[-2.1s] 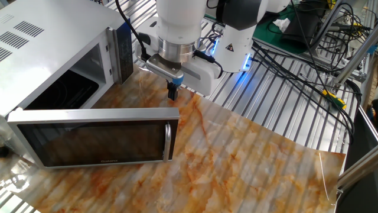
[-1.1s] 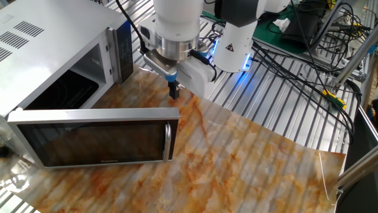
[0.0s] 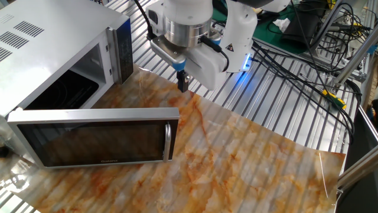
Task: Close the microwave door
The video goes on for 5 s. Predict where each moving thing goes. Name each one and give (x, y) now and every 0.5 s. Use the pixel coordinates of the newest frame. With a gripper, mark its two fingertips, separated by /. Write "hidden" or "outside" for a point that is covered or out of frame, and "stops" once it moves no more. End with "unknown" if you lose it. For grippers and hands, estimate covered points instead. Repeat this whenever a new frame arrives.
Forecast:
silver microwave door with dark window: (100, 139) (100, 139) (100, 139) (100, 139) (100, 139) (100, 139) (100, 139) (100, 139) (100, 139) (100, 136) (99, 131)
gripper: (183, 90)/(183, 90) (178, 95)/(178, 95) (176, 102)/(176, 102) (176, 114)/(176, 114) (175, 119)/(175, 119) (175, 125)/(175, 125) (174, 130)/(174, 130) (173, 132)/(173, 132) (171, 129)/(171, 129) (171, 126)/(171, 126) (168, 113)/(168, 113)

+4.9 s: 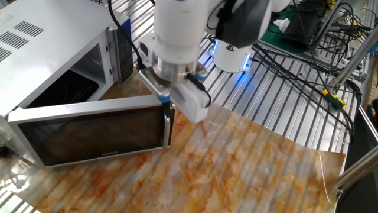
silver microwave door with dark window: (99, 131) (98, 128) (96, 124) (96, 124) (96, 124) (96, 124) (96, 124) (96, 123) (92, 118) (91, 116) (90, 114)
gripper: (168, 116)/(168, 116) (166, 108)/(166, 108) (162, 101)/(162, 101) (162, 100)/(162, 100) (162, 100)/(162, 100) (161, 100)/(161, 100) (161, 100)/(161, 100) (162, 99)/(162, 99) (164, 92)/(164, 92) (162, 85)/(162, 85) (162, 78)/(162, 78)

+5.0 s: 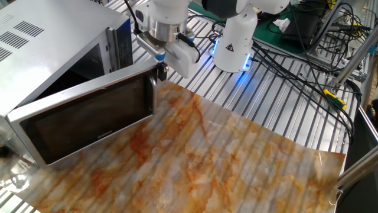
silver microwave door with dark window: (90, 114) (88, 112) (86, 110) (85, 109) (84, 108) (84, 108) (84, 108) (84, 108) (80, 104) (77, 102) (72, 99)
gripper: (162, 80)/(162, 80) (159, 73)/(159, 73) (155, 69)/(155, 69) (150, 66)/(150, 66) (148, 65)/(148, 65) (148, 65)/(148, 65) (148, 64)/(148, 64) (147, 62)/(147, 62) (140, 53)/(140, 53) (131, 50)/(131, 50) (122, 48)/(122, 48)

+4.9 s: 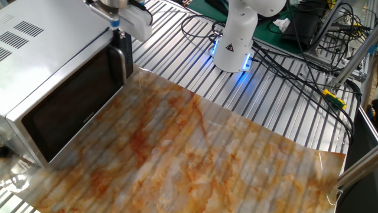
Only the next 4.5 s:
gripper: (121, 47)/(121, 47) (116, 45)/(116, 45) (117, 44)/(117, 44) (133, 45)/(133, 45) (141, 49)/(141, 49) (148, 53)/(148, 53) (154, 58)/(154, 58) (154, 59)/(154, 59) (165, 64)/(165, 64) (179, 73)/(179, 73)

